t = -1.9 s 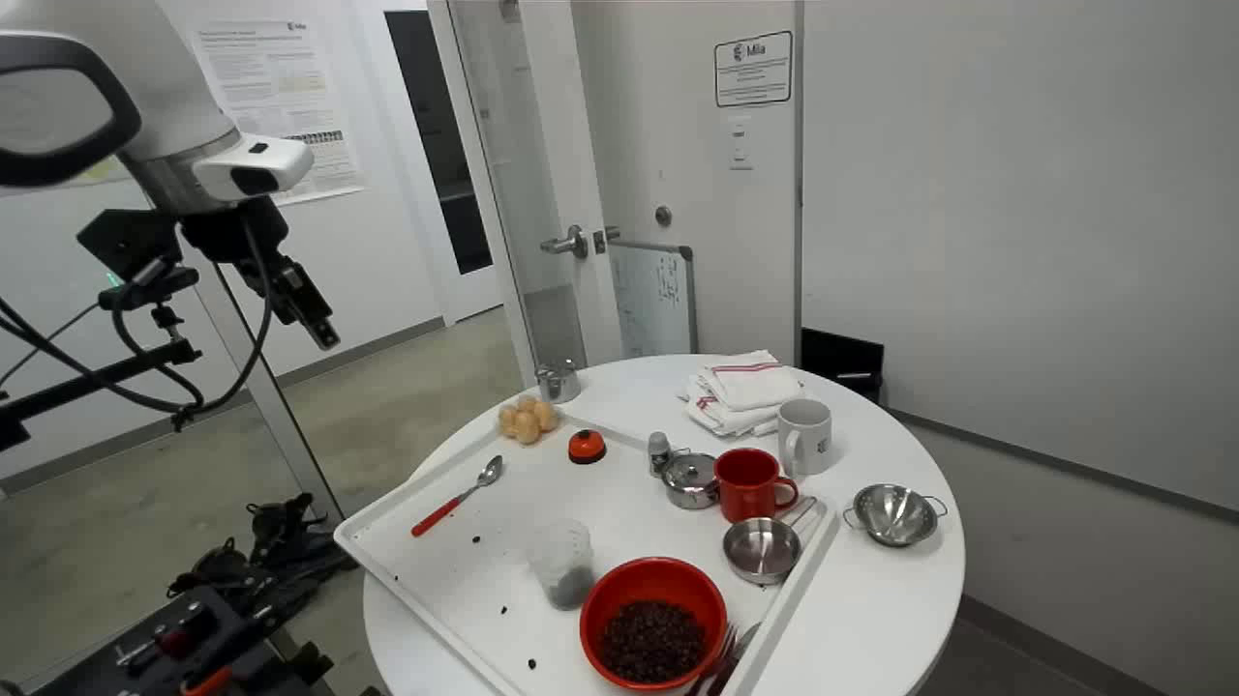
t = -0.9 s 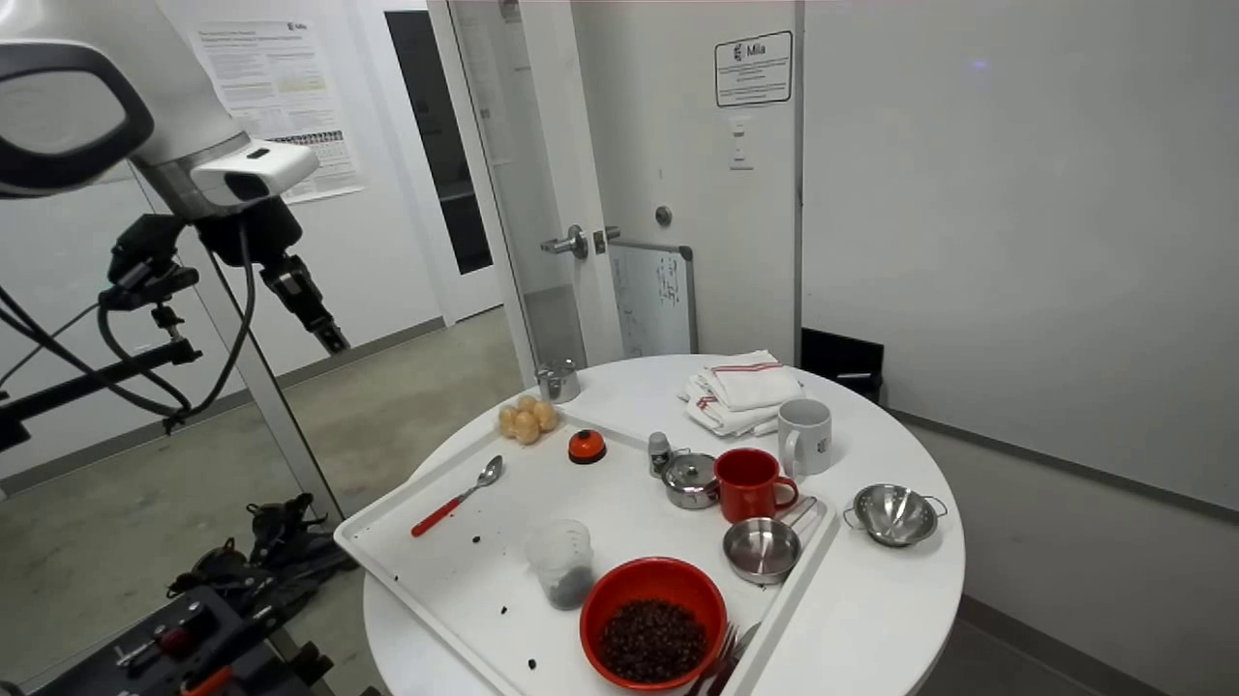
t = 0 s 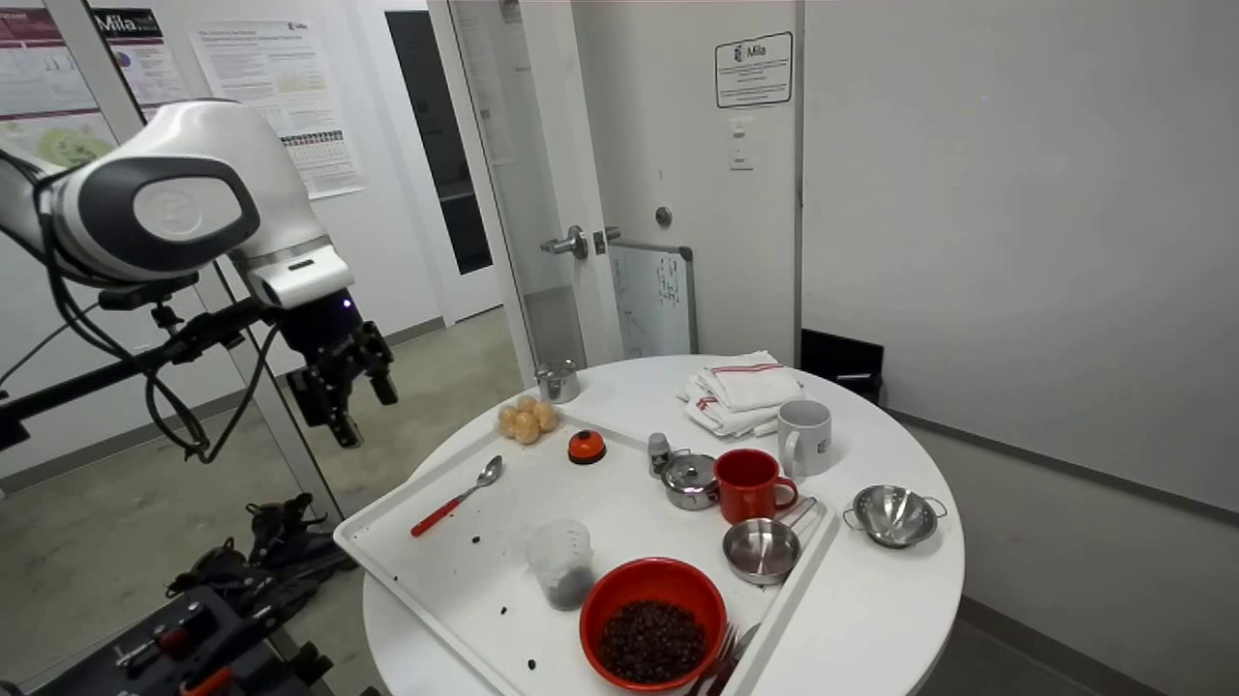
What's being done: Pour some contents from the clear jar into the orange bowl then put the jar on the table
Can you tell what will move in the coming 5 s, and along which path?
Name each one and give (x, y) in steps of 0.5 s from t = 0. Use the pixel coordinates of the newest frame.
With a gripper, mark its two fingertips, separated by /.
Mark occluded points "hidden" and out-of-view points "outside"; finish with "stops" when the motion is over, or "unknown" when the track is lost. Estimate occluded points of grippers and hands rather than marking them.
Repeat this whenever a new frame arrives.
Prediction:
gripper: (360, 443)/(393, 403) (360, 449)/(395, 410) (372, 458)/(423, 420) (405, 478)/(452, 436) (408, 491)/(451, 449) (416, 492)/(460, 452) (450, 509)/(496, 469) (466, 527)/(512, 488) (488, 541)/(532, 504) (509, 555)/(544, 526) (525, 549)/(536, 540)

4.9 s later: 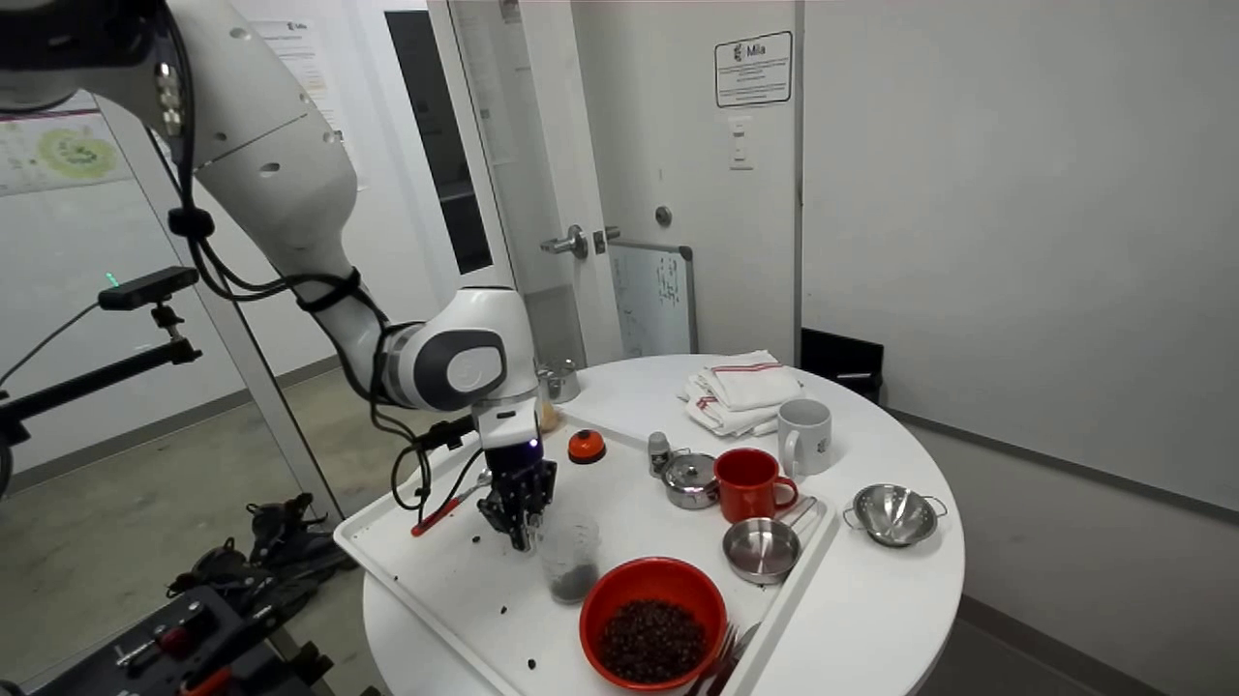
clear plastic measuring jar: (565, 559) (555, 546) (548, 526) (552, 517) (557, 508) (562, 501) (559, 493) (545, 485) (536, 481) (523, 475) (527, 462)
gripper: (524, 550)/(538, 539) (514, 533)/(524, 524) (506, 507)/(519, 496) (521, 482)/(533, 469) (513, 483)/(525, 471) (517, 472)/(531, 461) (514, 453)/(530, 442) (502, 436)/(518, 426) (491, 436)/(507, 427) (488, 426)/(506, 416) (501, 413)/(520, 404)

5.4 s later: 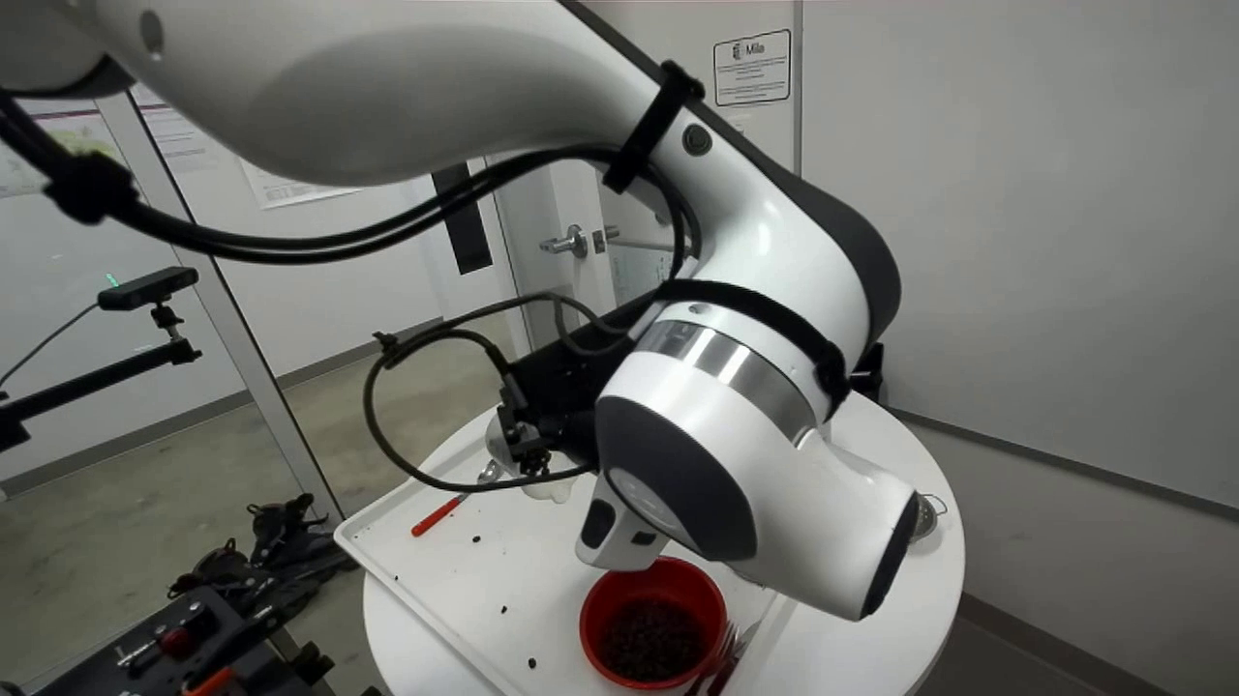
clear plastic measuring jar: (530, 452) (536, 443) (536, 440) (539, 441) (557, 458) (579, 491) (584, 486) (586, 483) (586, 484) (585, 494) (584, 504)
gripper: (501, 399)/(520, 389) (510, 391)/(529, 381) (512, 386)/(532, 376) (513, 385)/(533, 374) (528, 407)/(546, 396) (543, 447)/(558, 437) (535, 454)/(548, 445) (537, 456)/(549, 447) (543, 466)/(554, 457) (531, 485)/(542, 477) (534, 491)/(545, 484)

